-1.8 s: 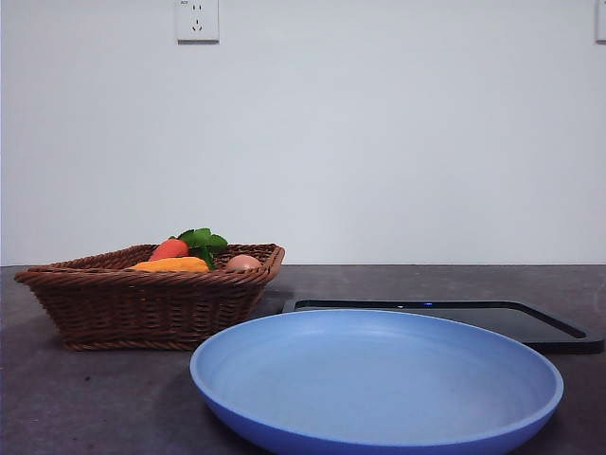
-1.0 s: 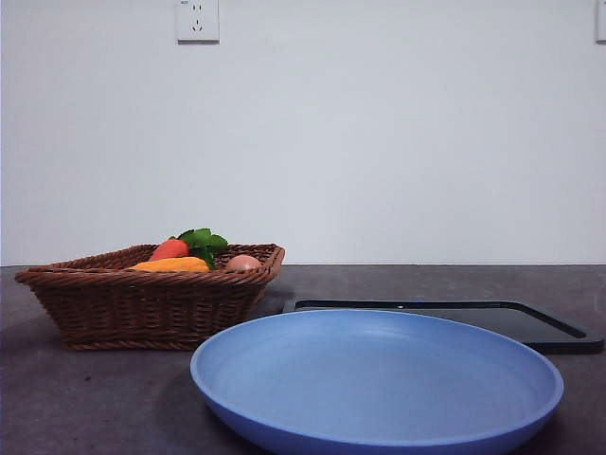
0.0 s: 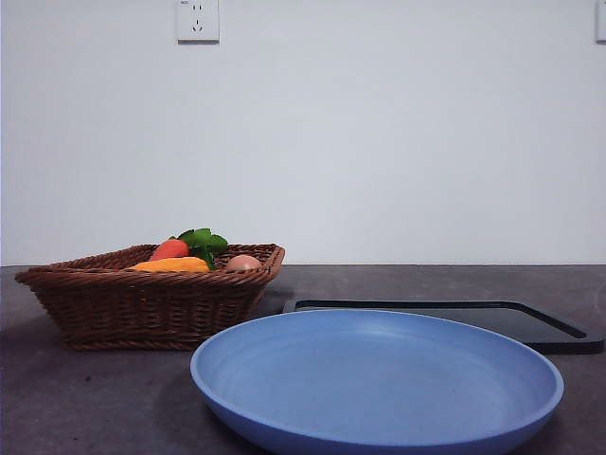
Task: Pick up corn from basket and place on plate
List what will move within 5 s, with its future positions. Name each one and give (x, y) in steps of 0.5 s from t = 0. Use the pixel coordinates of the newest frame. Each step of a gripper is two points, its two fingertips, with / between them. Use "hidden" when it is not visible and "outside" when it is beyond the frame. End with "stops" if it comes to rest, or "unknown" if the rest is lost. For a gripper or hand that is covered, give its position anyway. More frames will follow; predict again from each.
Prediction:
blue plate: (377, 384) (377, 384) (377, 384) (373, 383) (393, 303) (431, 132) (450, 62) (458, 70) (461, 140) (376, 183) (352, 194)
orange-yellow corn cob: (169, 273) (169, 273) (169, 273) (169, 273) (169, 273) (169, 273) (169, 273) (170, 273) (164, 200) (286, 138) (331, 158)
left gripper: outside outside outside outside (26, 110)/(92, 64) (88, 175)/(151, 157) (133, 246)/(191, 248) (143, 276)/(187, 281) (140, 199)/(182, 208) (257, 142)/(313, 134) (305, 162)/(369, 152)
right gripper: outside (581, 134)/(604, 167) (502, 275)/(547, 311) (484, 349)/(510, 365) (501, 279)/(514, 286) (539, 109)/(550, 117) (561, 41)/(573, 51) (569, 45)/(580, 55) (562, 105)/(573, 114) (475, 169)/(485, 176) (452, 185)/(461, 191)

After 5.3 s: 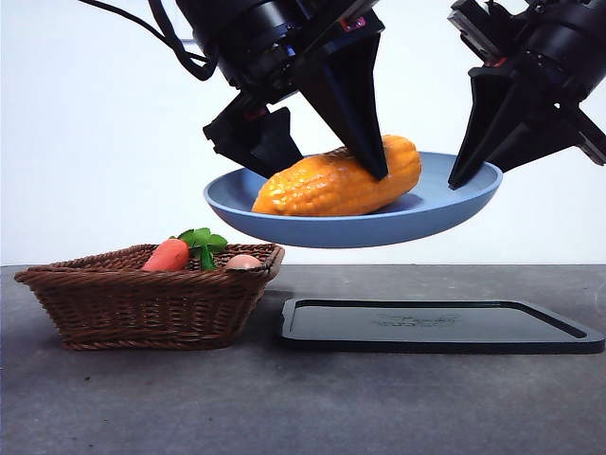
blue plate: (353, 199) (354, 189) (408, 227) (421, 277) (422, 301) stops
orange-yellow corn cob: (338, 182) (371, 173) (417, 221) (424, 276) (422, 297) stops
left gripper: (316, 186)/(383, 177) (304, 114)/(371, 63) outside outside outside outside outside outside outside outside outside
right gripper: (453, 187)/(462, 193) (460, 179)/(469, 187) (500, 217)/(509, 224) (504, 276)/(512, 282) (501, 301)/(516, 312) (498, 291)/(523, 309) (507, 214)/(537, 235) (532, 100)/(564, 128) outside outside outside

